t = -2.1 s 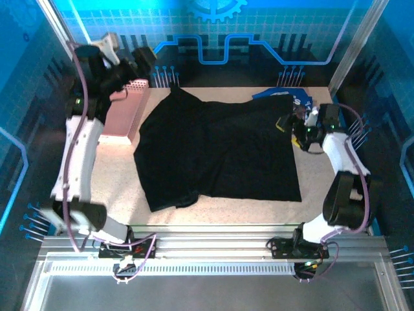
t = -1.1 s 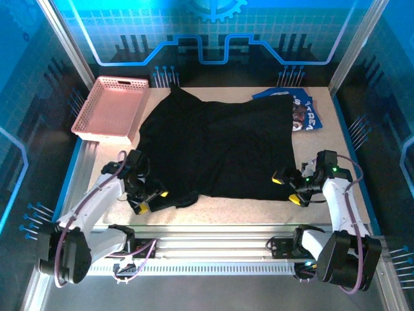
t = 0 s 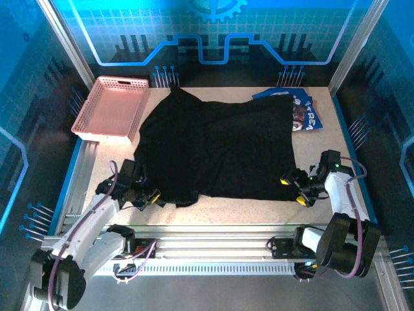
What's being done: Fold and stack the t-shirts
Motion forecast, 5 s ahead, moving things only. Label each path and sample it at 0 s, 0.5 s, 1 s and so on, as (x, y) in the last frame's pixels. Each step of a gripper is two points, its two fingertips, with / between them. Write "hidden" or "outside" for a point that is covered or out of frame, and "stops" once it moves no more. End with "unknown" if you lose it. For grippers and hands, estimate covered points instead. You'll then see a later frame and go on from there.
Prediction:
robot's left gripper: (157, 195)/(158, 195) (153, 193)/(153, 193) (147, 185)/(156, 171) (143, 207)/(151, 198) (150, 210)/(157, 202) (153, 206)/(159, 200) (155, 203)/(155, 203) (153, 197)/(153, 197) (152, 195)/(152, 195) (151, 198)/(151, 198) (146, 195)/(147, 195)
robot's right gripper: (284, 182)/(297, 198) (286, 188)/(294, 198) (282, 187)/(291, 197) (282, 182)/(291, 192) (280, 183)/(290, 192) (280, 183)/(290, 192) (280, 183)/(290, 193) (282, 184)/(292, 194) (287, 189)/(298, 198) (291, 193)/(297, 198) (296, 190)/(296, 191)

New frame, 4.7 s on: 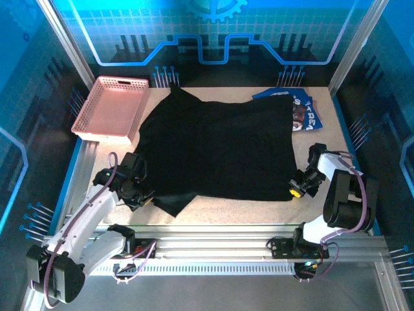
black t-shirt: (213, 150) (212, 148) (212, 141) (213, 137) (213, 134) (212, 133) (212, 132) (212, 132) (212, 132) (212, 132) (212, 139)
robot's left gripper: (149, 199)/(149, 199) (146, 187)/(146, 187) (146, 164)/(146, 164) (154, 138)/(154, 138) (159, 124)/(159, 123) (150, 122)/(150, 122) (144, 124)/(145, 124) (146, 129)/(146, 129) (136, 137)/(154, 124) (144, 172)/(158, 159) (151, 168)/(155, 164)
robot's right gripper: (293, 193)/(294, 194) (298, 187)/(298, 187) (300, 169)/(300, 169) (298, 159)/(298, 160) (297, 156)/(297, 156) (295, 150)/(295, 150) (292, 145)/(292, 146) (288, 139)/(290, 141) (285, 142)/(300, 151) (282, 157)/(295, 167) (287, 156)/(291, 160)

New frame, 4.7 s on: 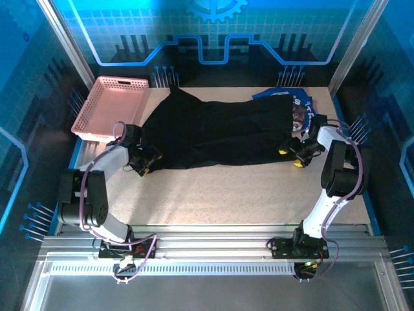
black t-shirt: (212, 132) (213, 143) (213, 154) (213, 159) (213, 162) stops
robot's left gripper: (148, 169)/(159, 157) (150, 166)/(151, 166) (147, 185)/(147, 184) (136, 209)/(146, 198) (158, 189)/(168, 176) (167, 189)/(173, 180) (170, 185)/(170, 185) (173, 176)/(173, 176) (167, 186)/(172, 180) (166, 191)/(171, 185) (167, 188)/(171, 184)
robot's right gripper: (282, 153)/(293, 162) (290, 160)/(290, 160) (294, 179)/(294, 179) (292, 189)/(302, 198) (261, 178)/(282, 185) (250, 174)/(270, 177) stops

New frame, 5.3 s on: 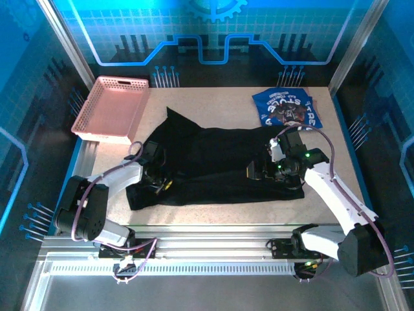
black t-shirt: (213, 165) (213, 165) (213, 165) (213, 165) (213, 165) (213, 166) (213, 170) (215, 174) stops
robot's left gripper: (169, 184)/(169, 184) (172, 171)/(172, 171) (178, 161)/(178, 161) (179, 149)/(187, 143) (165, 148)/(180, 135) (159, 182)/(166, 176) (156, 194)/(163, 187) (156, 161)/(167, 147) (164, 130)/(169, 122) (167, 126)/(171, 120) (166, 126)/(170, 120)
robot's right gripper: (250, 174)/(271, 176) (250, 173)/(270, 175) (249, 173)/(269, 175) (247, 172)/(268, 175) (246, 171)/(267, 174) (261, 173)/(271, 178) (266, 183)/(275, 187) (262, 169)/(280, 176) (254, 157)/(274, 161) (257, 158)/(277, 162) (258, 158)/(278, 163)

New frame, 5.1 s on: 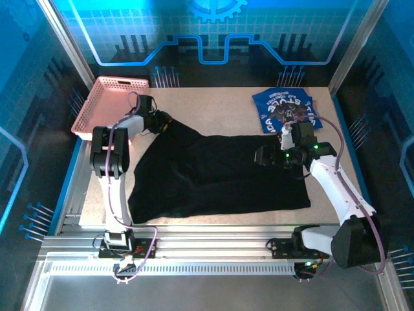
robot's left gripper: (166, 126)/(170, 120) (169, 119)/(169, 118) (168, 116)/(168, 116) (166, 115)/(166, 115) (168, 117)/(168, 117) (167, 116)/(167, 116) (167, 116)/(167, 116) (168, 116)/(168, 116) (165, 116)/(165, 116) (161, 141)/(161, 141) (157, 168)/(157, 168)
robot's right gripper: (258, 158)/(278, 163) (260, 158)/(281, 163) (269, 156)/(290, 164) (284, 141)/(300, 151) (289, 134)/(301, 139) (291, 135)/(300, 137) (292, 135)/(293, 135) (296, 126)/(297, 127) (298, 130)/(299, 130) (302, 137)/(302, 137) (302, 156)/(303, 157)

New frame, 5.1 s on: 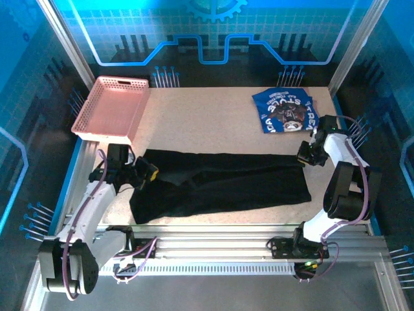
robot's left gripper: (157, 172)/(157, 172) (155, 180)/(155, 180) (155, 187)/(155, 187) (155, 197)/(155, 197) (147, 199)/(156, 185) (161, 174)/(166, 169) (165, 183)/(166, 182) (165, 182)/(166, 181) (167, 180)/(168, 179) (168, 178)/(169, 177) (169, 177)/(170, 176)
robot's right gripper: (302, 160)/(302, 160) (303, 167)/(303, 167) (303, 171)/(304, 171) (303, 174)/(303, 175) (292, 167)/(308, 175) (230, 185)/(243, 186) (190, 196)/(199, 195) (186, 187)/(195, 186) (186, 180)/(196, 180) (182, 177)/(194, 177) (191, 178)/(199, 179)

